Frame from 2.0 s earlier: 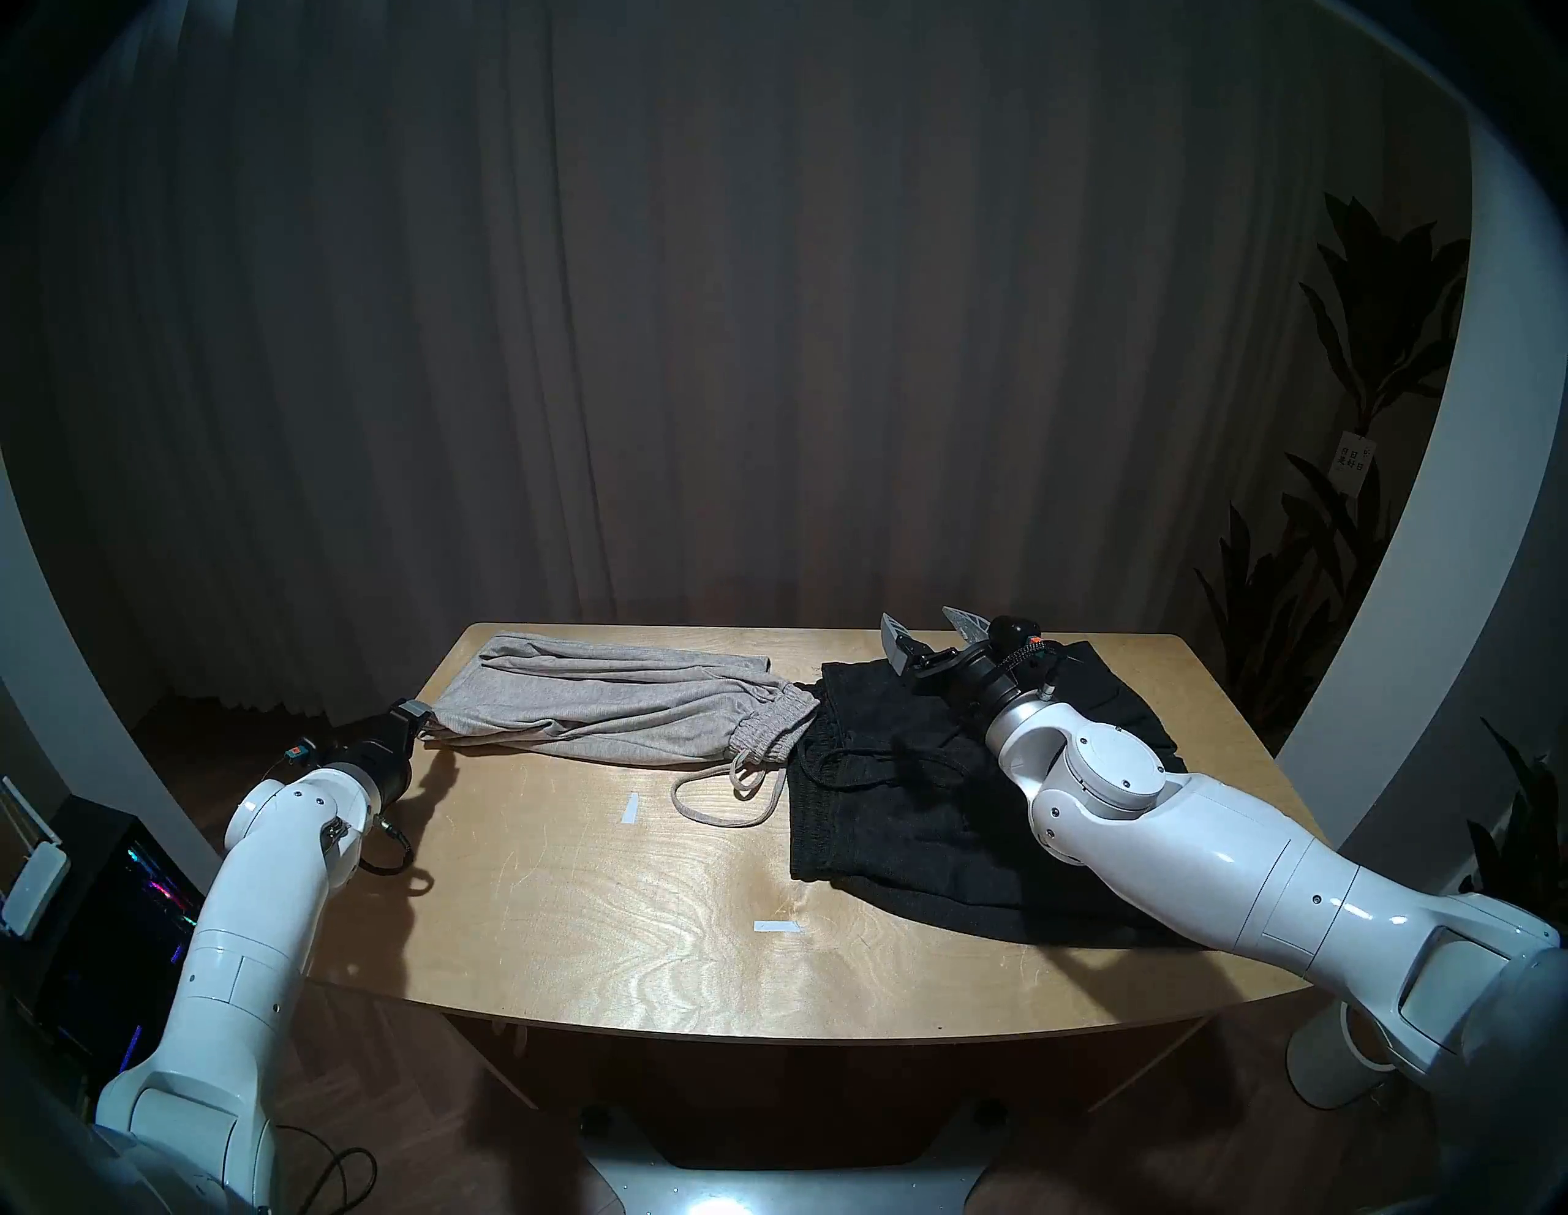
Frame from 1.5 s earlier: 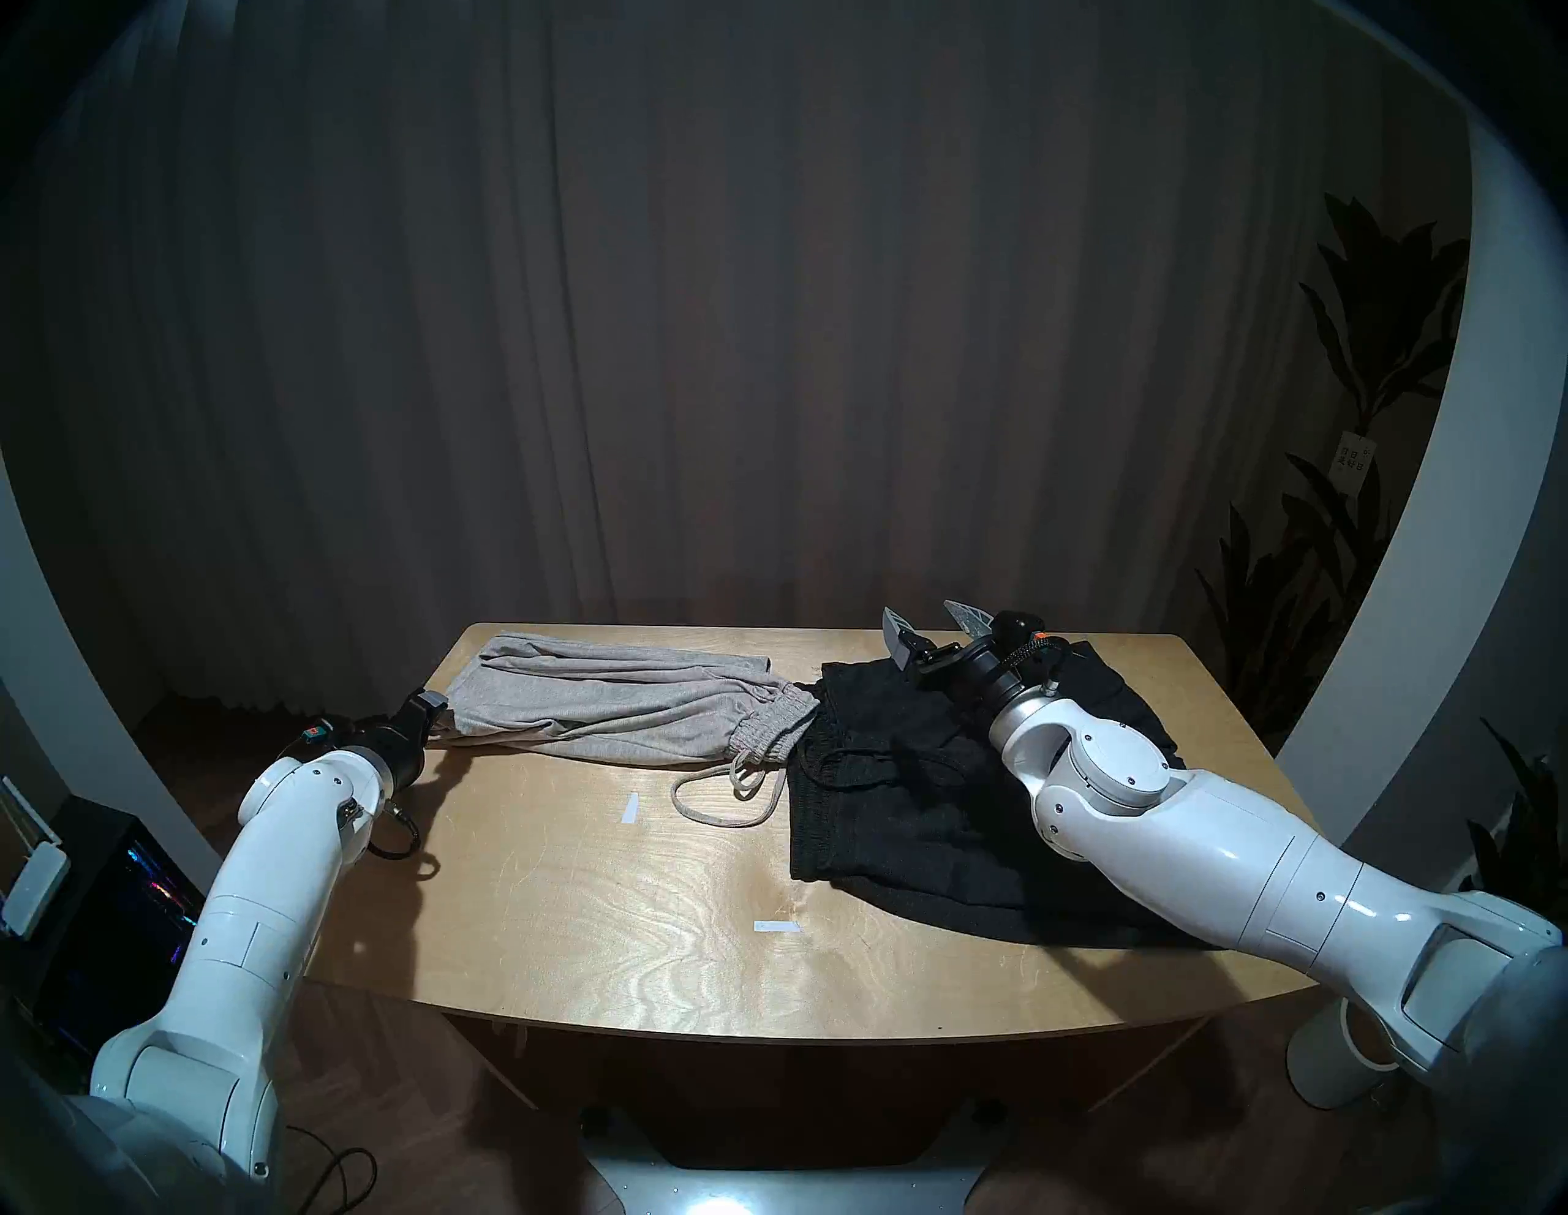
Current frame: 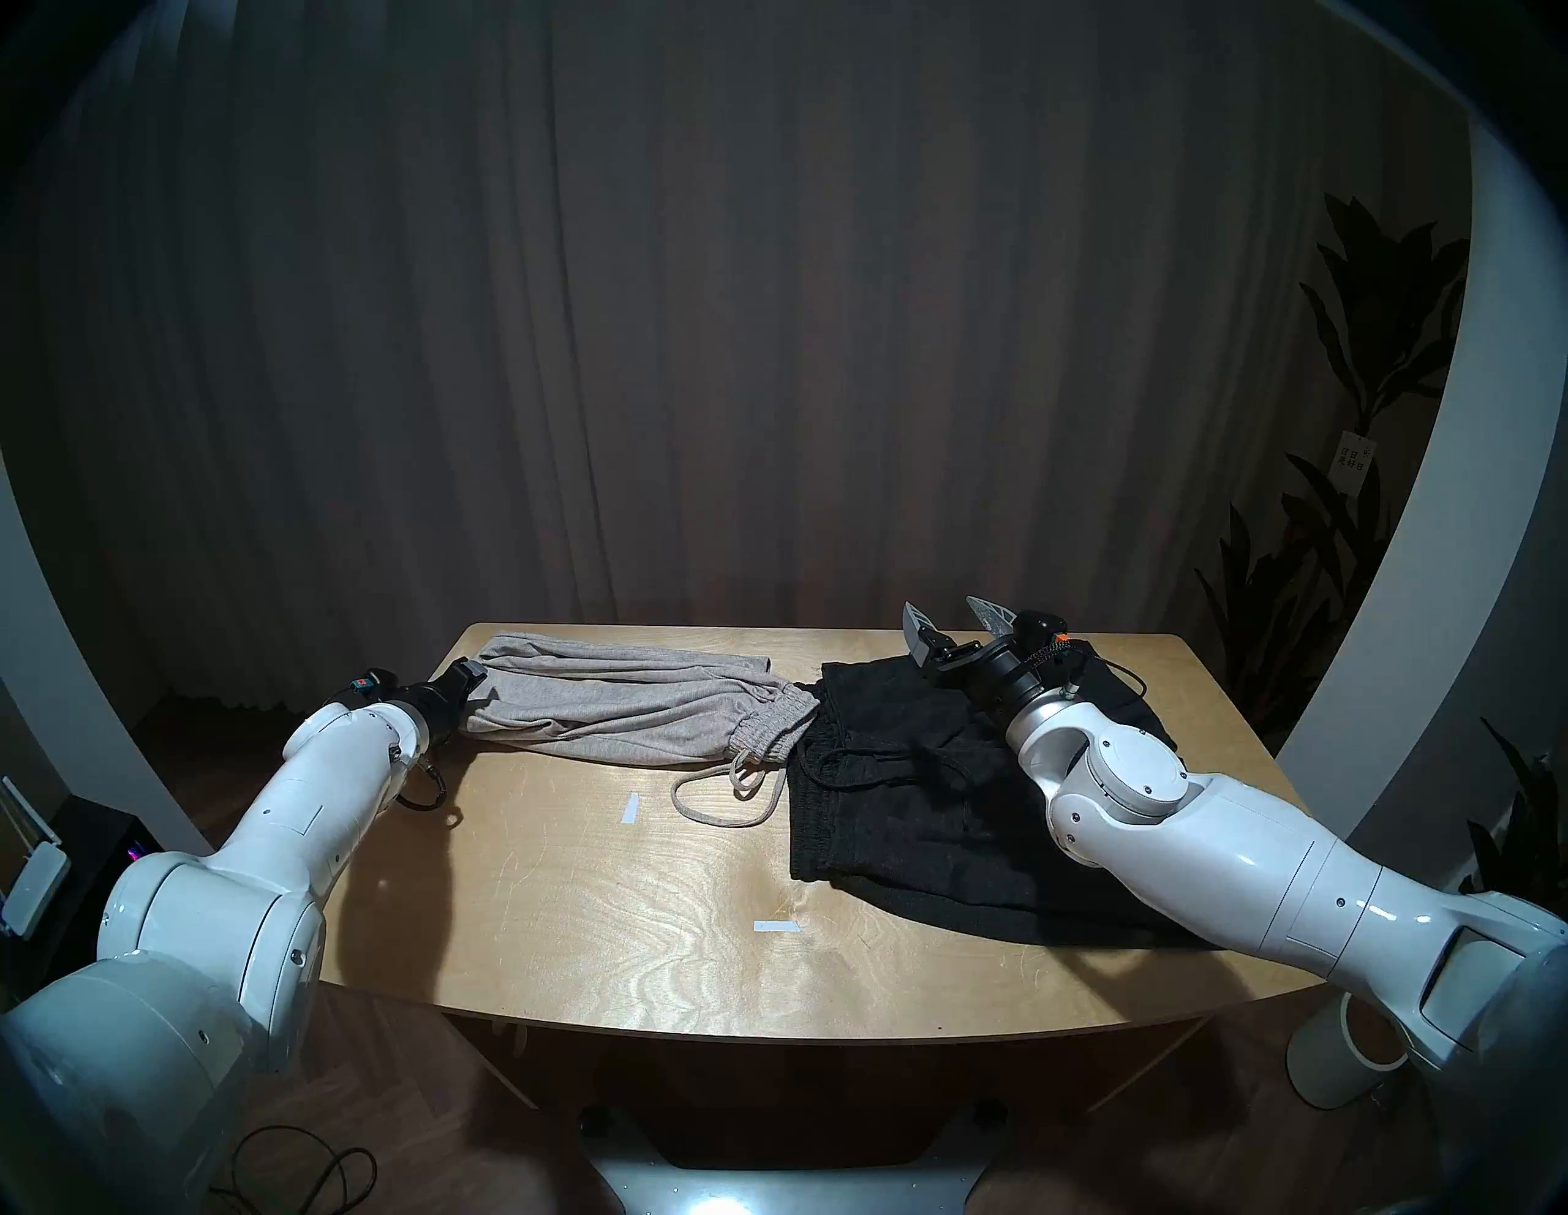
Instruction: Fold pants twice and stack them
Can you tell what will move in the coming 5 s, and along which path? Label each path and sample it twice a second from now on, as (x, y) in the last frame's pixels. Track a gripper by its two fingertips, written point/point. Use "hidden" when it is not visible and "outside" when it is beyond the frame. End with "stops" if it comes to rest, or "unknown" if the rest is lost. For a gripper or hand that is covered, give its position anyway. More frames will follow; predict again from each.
grey drawstring shorts: (625, 703) (625, 703) (624, 703) (617, 708) (601, 720) (587, 729) (589, 731) (605, 728) (621, 723) (634, 721) (643, 723)
robot's left gripper: (452, 710)/(484, 672) (457, 710)/(492, 675) (469, 717)/(484, 702) (471, 714)/(474, 711) (450, 732)/(453, 729) (422, 748)/(425, 744) (432, 714)/(435, 711) (490, 678)/(494, 675) (527, 650)/(531, 647) (571, 645)/(575, 644) (634, 651)/(638, 650)
robot's right gripper: (965, 597)/(907, 603) (968, 595)/(910, 599) (971, 593)/(913, 596) (971, 594)/(914, 597) (959, 594)/(902, 599) (949, 591)/(892, 597) (957, 598)/(900, 603) (972, 608)/(916, 610) (984, 612)/(928, 614) (994, 614)/(937, 615) (1004, 619)/(947, 621)

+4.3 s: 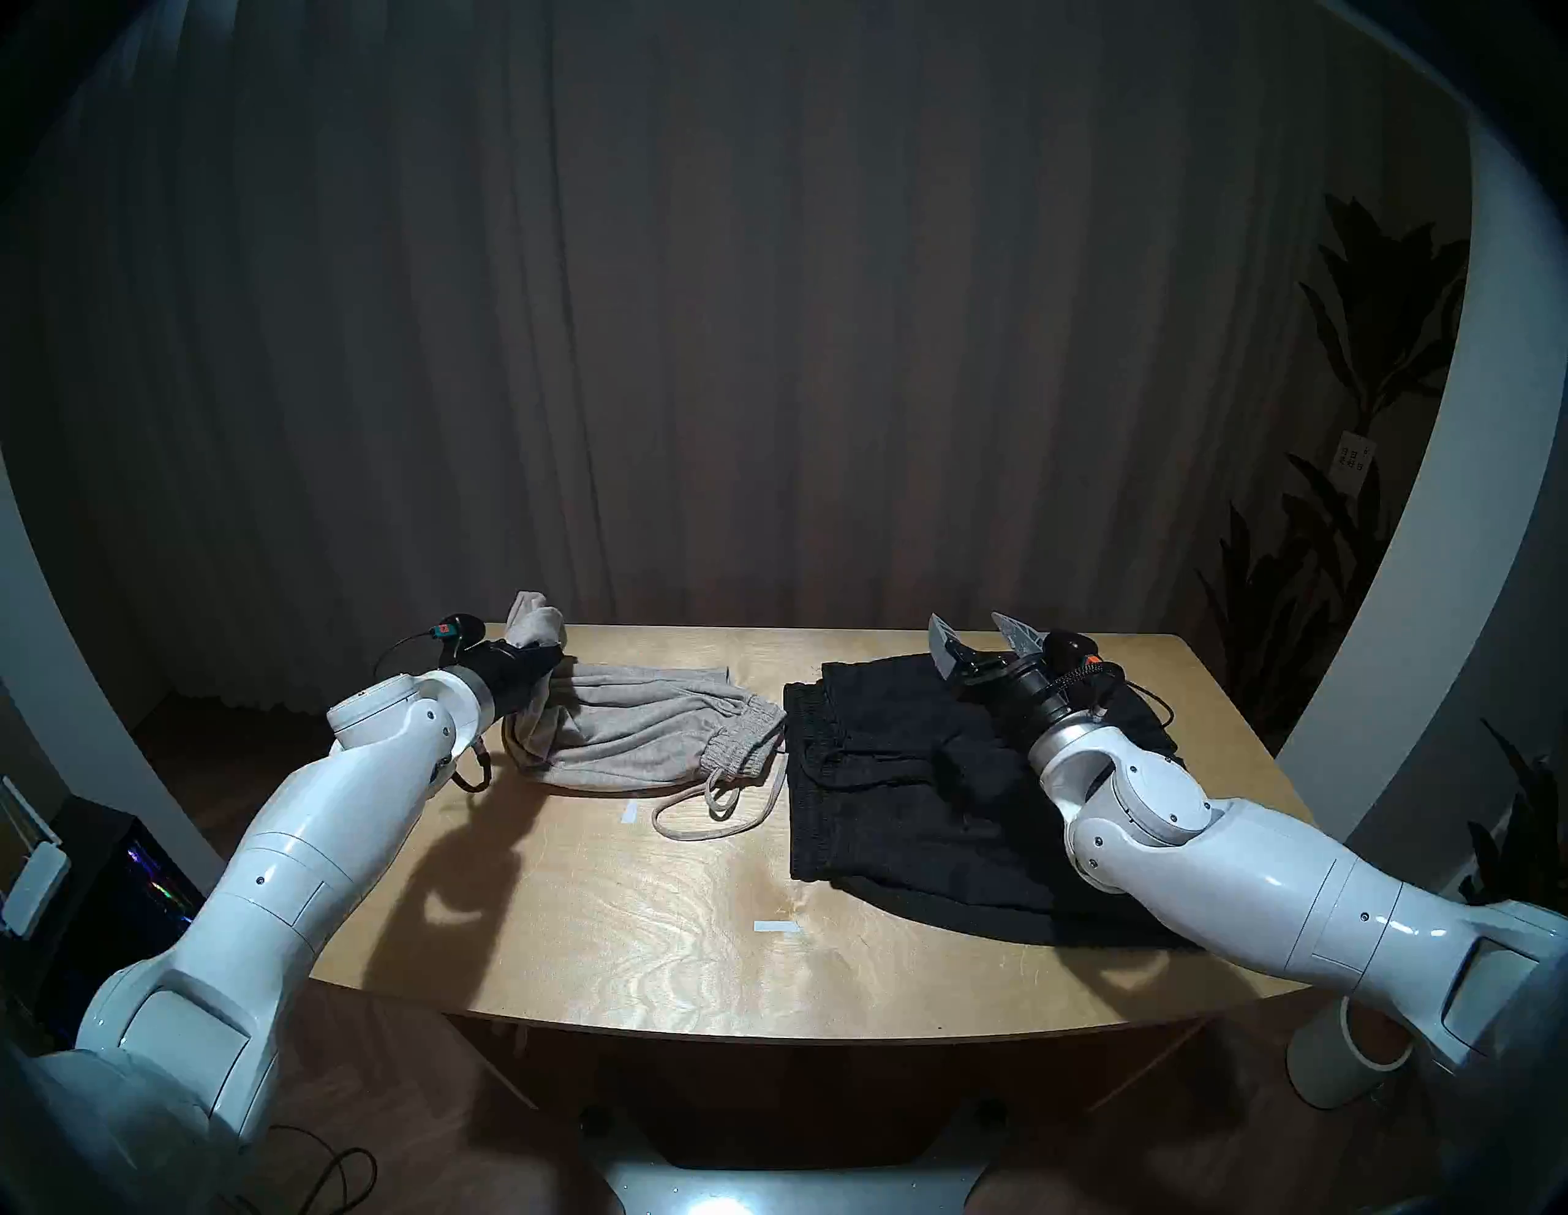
robot's left gripper: (554, 647)/(558, 646) (605, 644)/(610, 643) (669, 681)/(674, 682) (700, 709)/(739, 717) (732, 720)/(752, 724) (738, 746)/(756, 747) (632, 622)/(679, 604) (540, 576)/(575, 541) (514, 629)/(538, 585) (531, 679)/(550, 630) (582, 726)/(600, 675)
robot's right gripper: (990, 614)/(934, 615) (1000, 616)/(943, 617) (1011, 625)/(954, 626) (1019, 624)/(963, 625) (1024, 622)/(968, 622) (1030, 621)/(974, 620) (1032, 664)/(982, 640) (1029, 705)/(989, 660) (1056, 747)/(1019, 692) (1093, 767)/(1056, 709) (1108, 786)/(1073, 730)

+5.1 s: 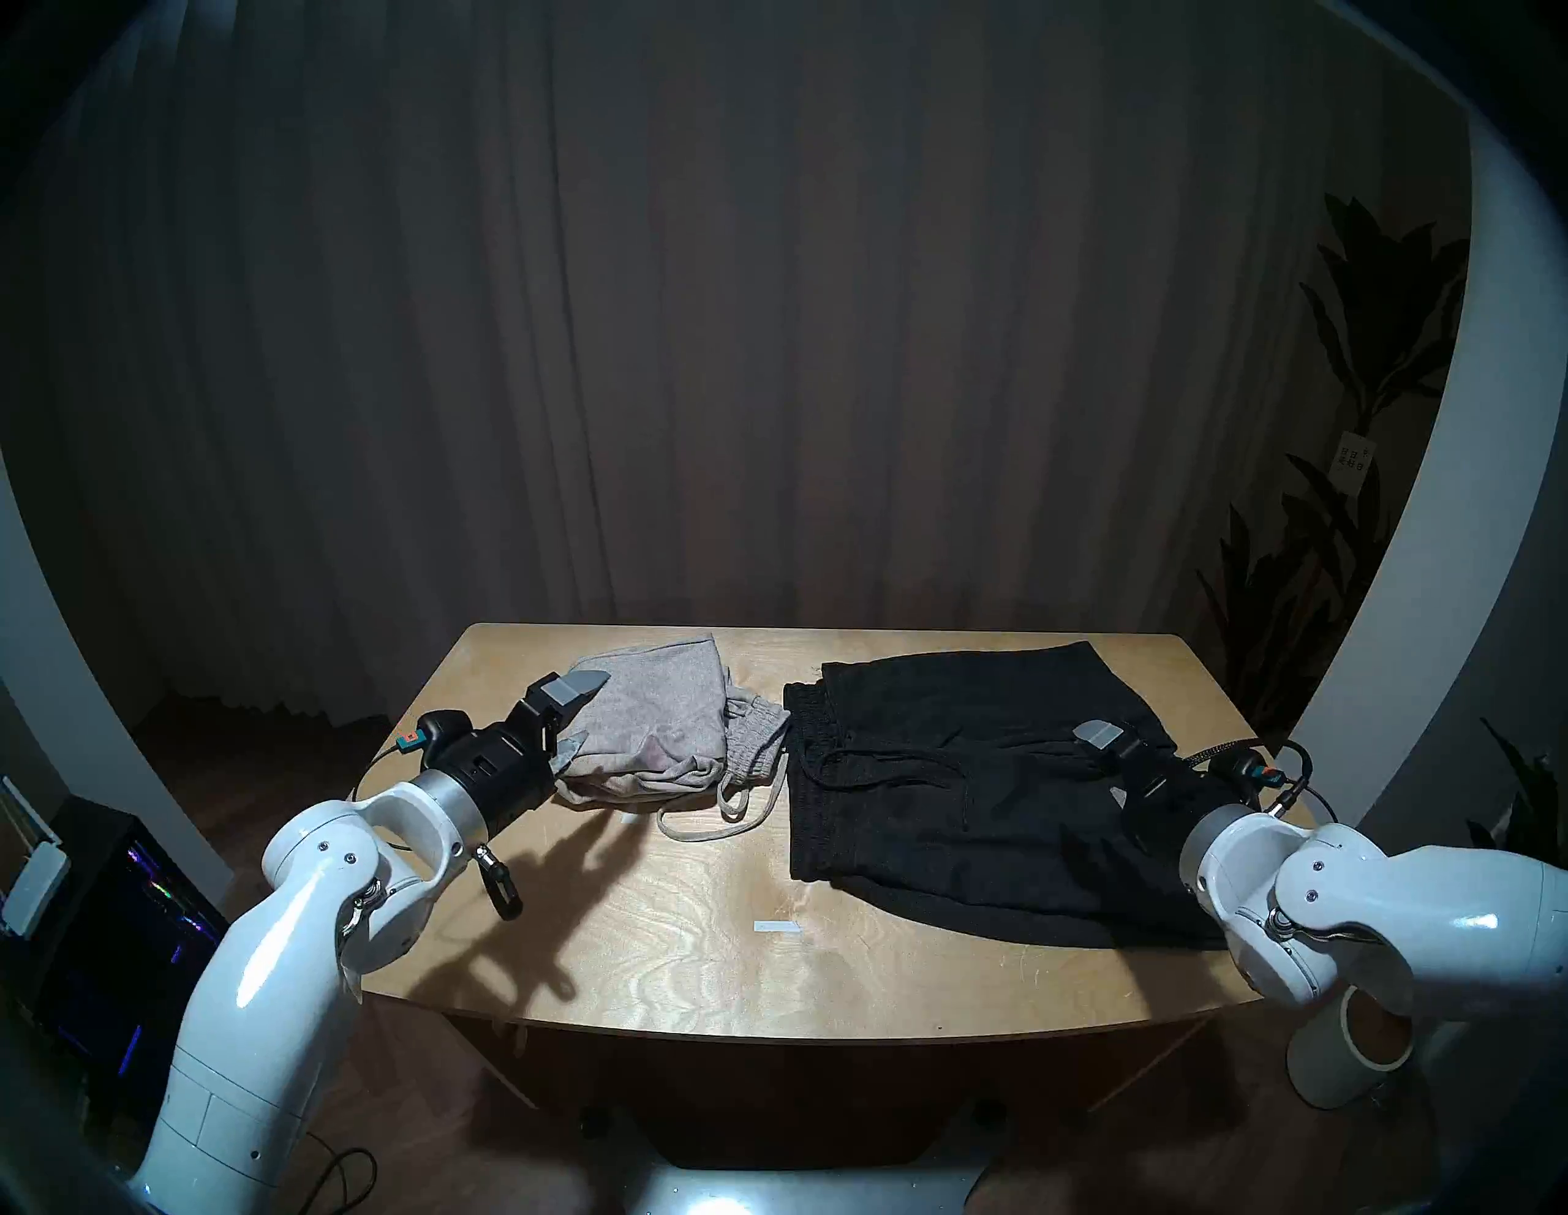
robot's left gripper: (591, 732)/(610, 681) (628, 751)/(650, 698) (646, 772)/(673, 720) (644, 776)/(673, 724) (675, 807)/(706, 756) (720, 844)/(755, 796) (760, 866)/(797, 820) (767, 874)/(806, 828) (770, 878)/(809, 833) (762, 870)/(801, 825) (770, 877)/(811, 834)
robot's right gripper: (1107, 786)/(1074, 730) (1093, 788)/(1066, 734) (1085, 803)/(1065, 748) (1071, 796)/(1063, 740) (1094, 831)/(1095, 773) (1122, 855)/(1131, 797) (1139, 875)/(1158, 817) (1158, 897)/(1180, 839) (1176, 912)/(1198, 855) (1194, 920)/(1217, 864) (1210, 919)/(1234, 864)

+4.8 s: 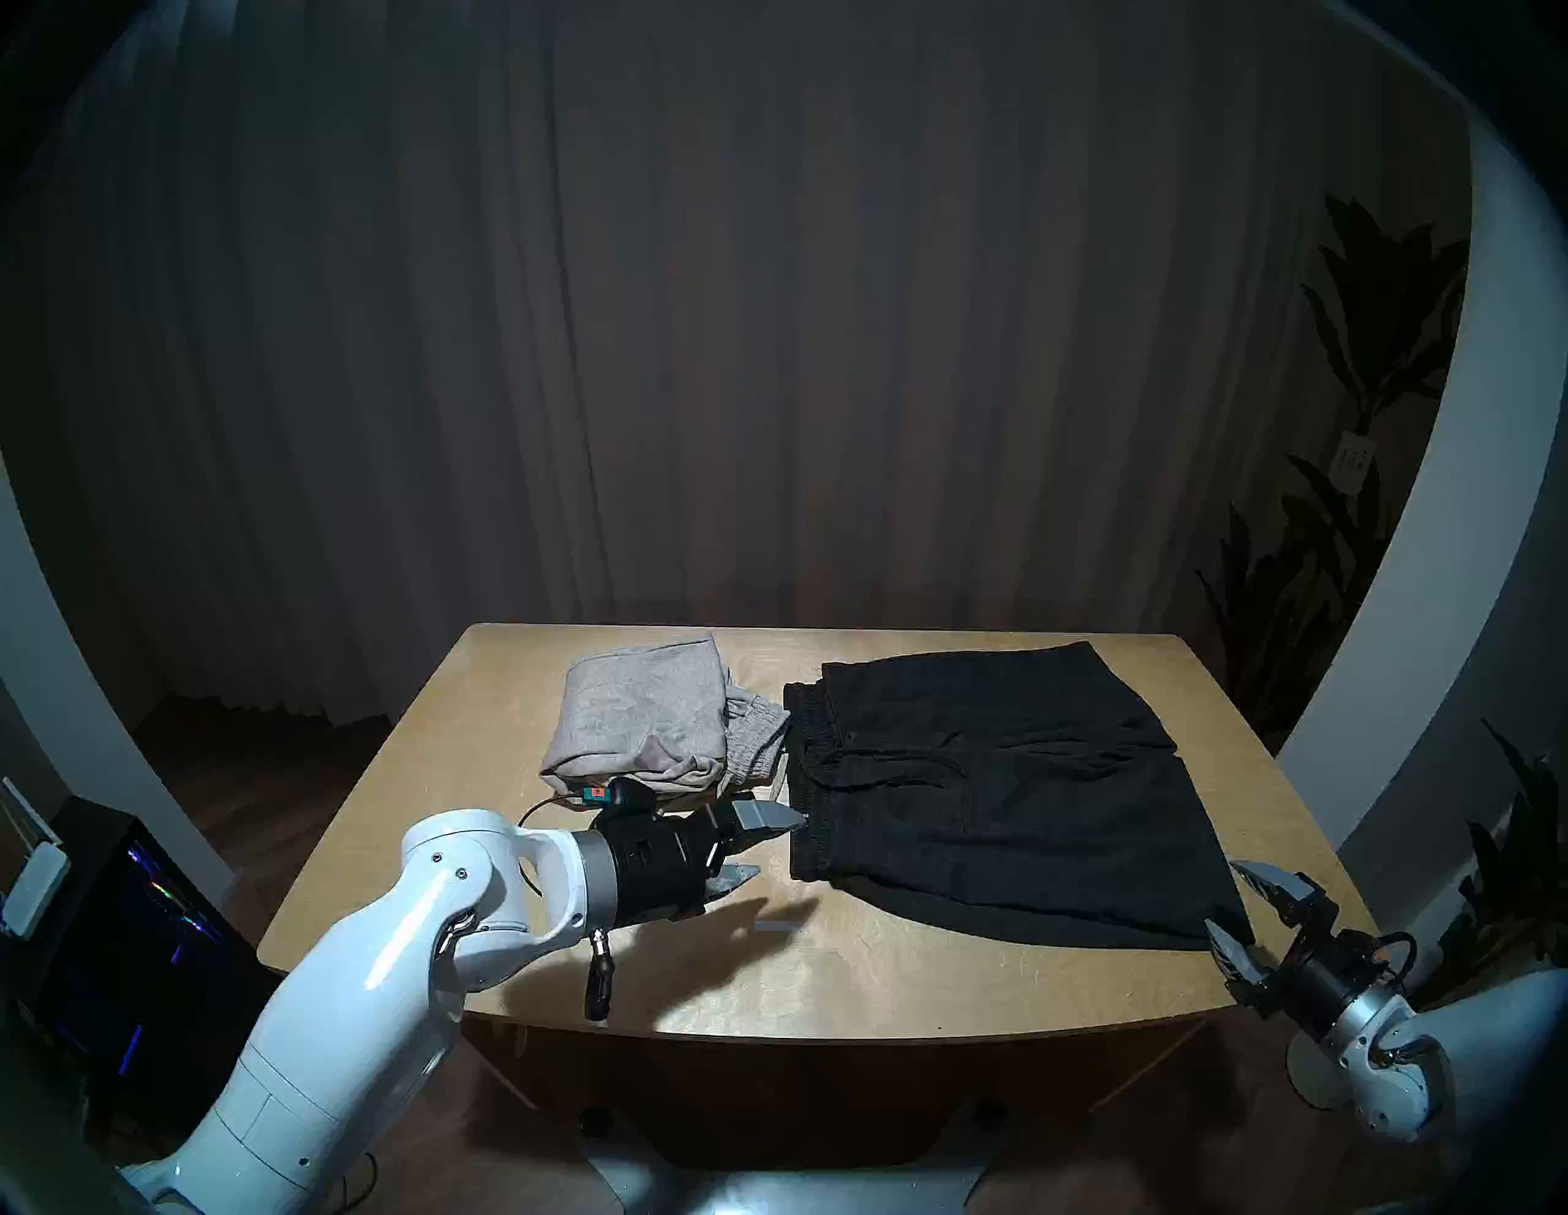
robot's left gripper: (762, 870)/(802, 826) (777, 890)/(818, 847) (754, 882)/(794, 840) (744, 868)/(787, 828) (757, 889)/(797, 847) (805, 893)/(841, 846) (825, 889)/(859, 839) (832, 884)/(863, 834) (834, 879)/(863, 828) stops
robot's right gripper: (1204, 920)/(1228, 864) (1219, 919)/(1243, 865) (1234, 920)/(1258, 867) (1250, 919)/(1275, 867) (1268, 886)/(1295, 838) (1278, 847)/(1309, 801) (1269, 862)/(1303, 815) (1257, 900)/(1291, 850) (1255, 909)/(1289, 858) (1246, 918)/(1281, 865) (1232, 938)/(1265, 884)

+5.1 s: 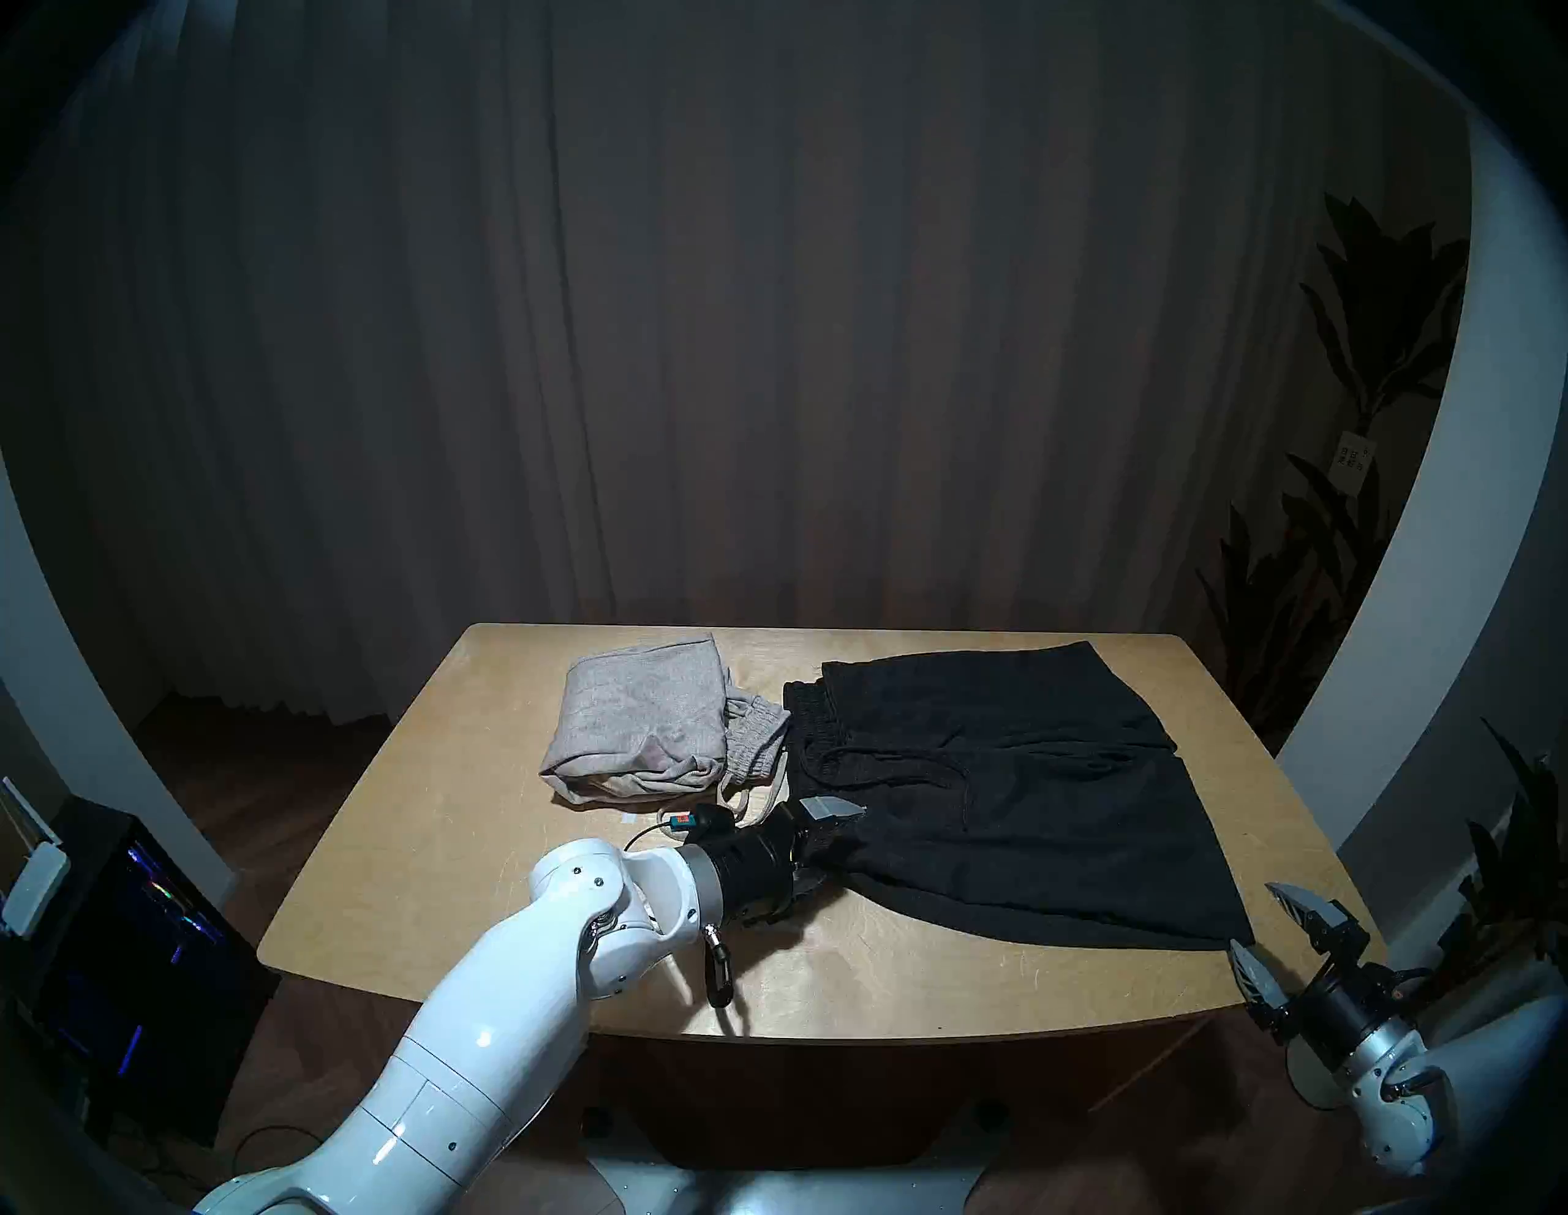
robot's right gripper: (1230, 942)/(1263, 887) (1226, 950)/(1256, 895) (1225, 949)/(1252, 895) (1223, 948)/(1249, 896) (1223, 948)/(1247, 897) (1222, 947)/(1245, 897) (1222, 946)/(1244, 896) (1215, 941)/(1237, 889) (1211, 942)/(1231, 891) (1206, 943)/(1225, 892) (1180, 930)/(1204, 873)

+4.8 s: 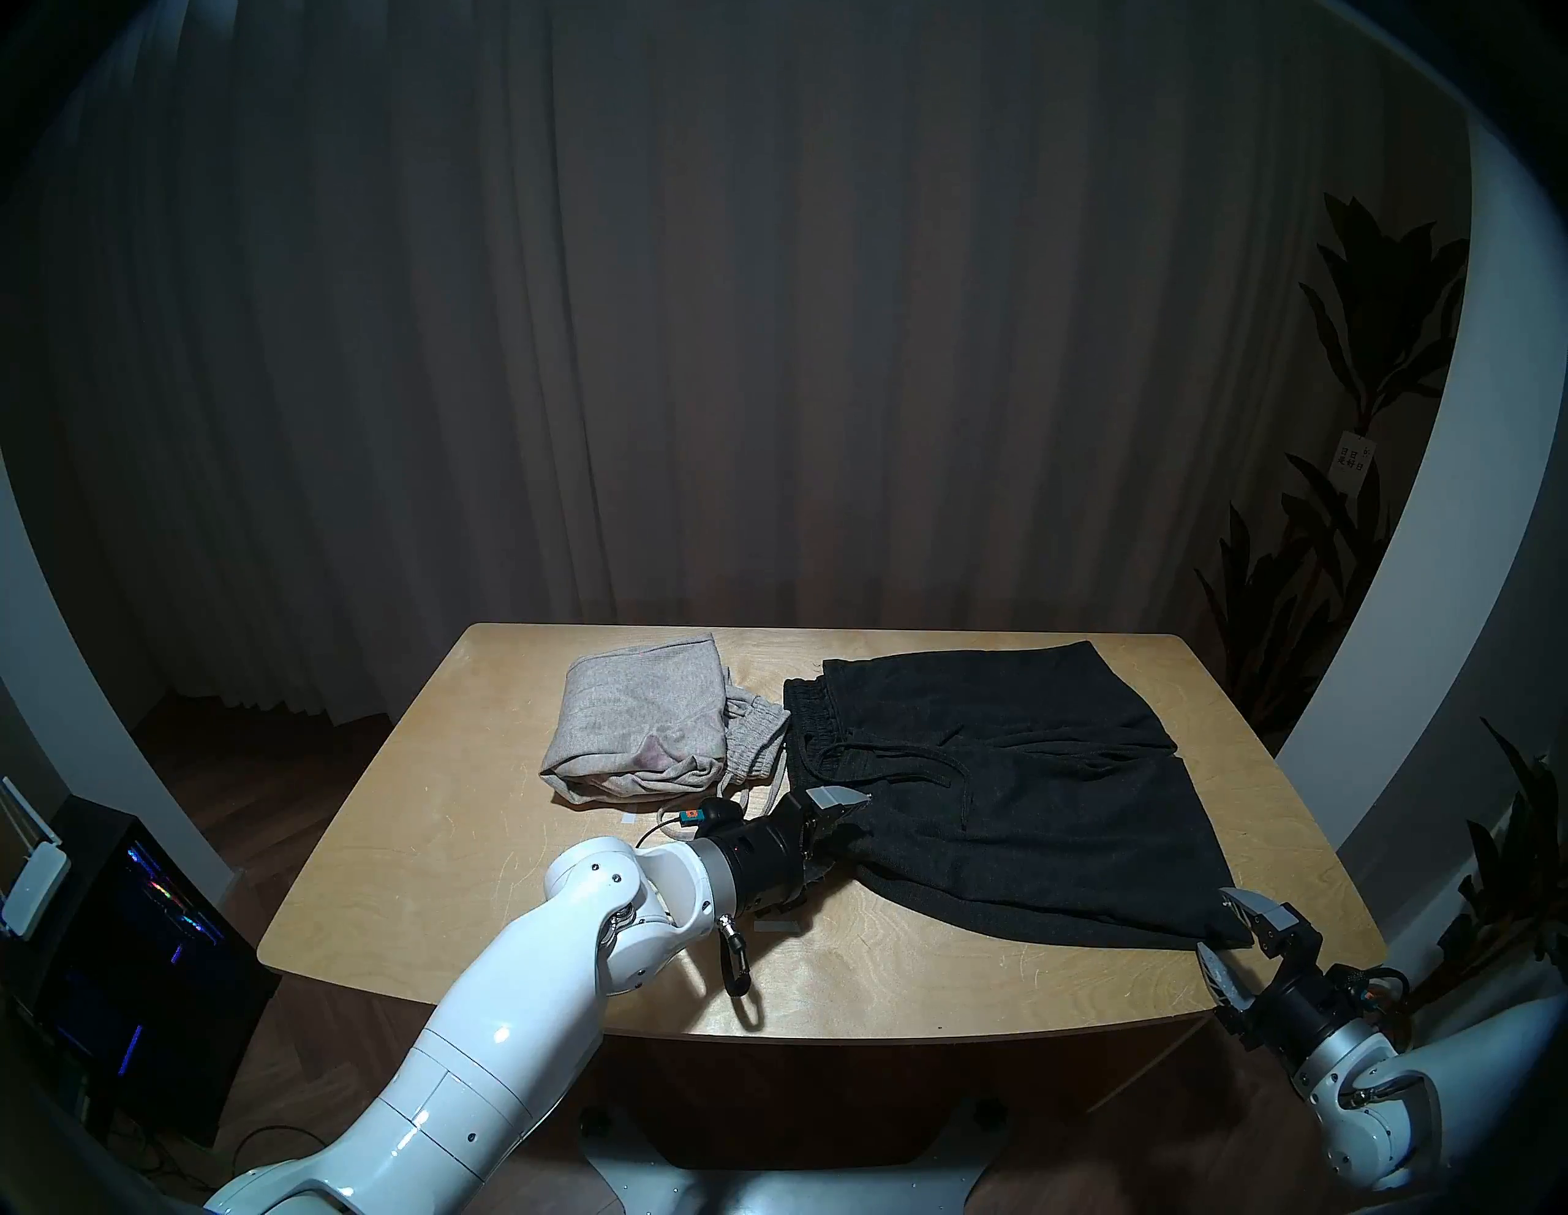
robot's right gripper: (1196, 943)/(1216, 891) (1166, 900)/(1194, 843) (1157, 834)/(1190, 778) (1165, 792)/(1194, 736) (1187, 725)/(1213, 670) (1236, 610)/(1262, 555) (1300, 435)/(1331, 375) (1339, 292)/(1354, 239) (1330, 326)/(1341, 262) (1314, 429)/(1312, 366) (1298, 455)/(1288, 396)

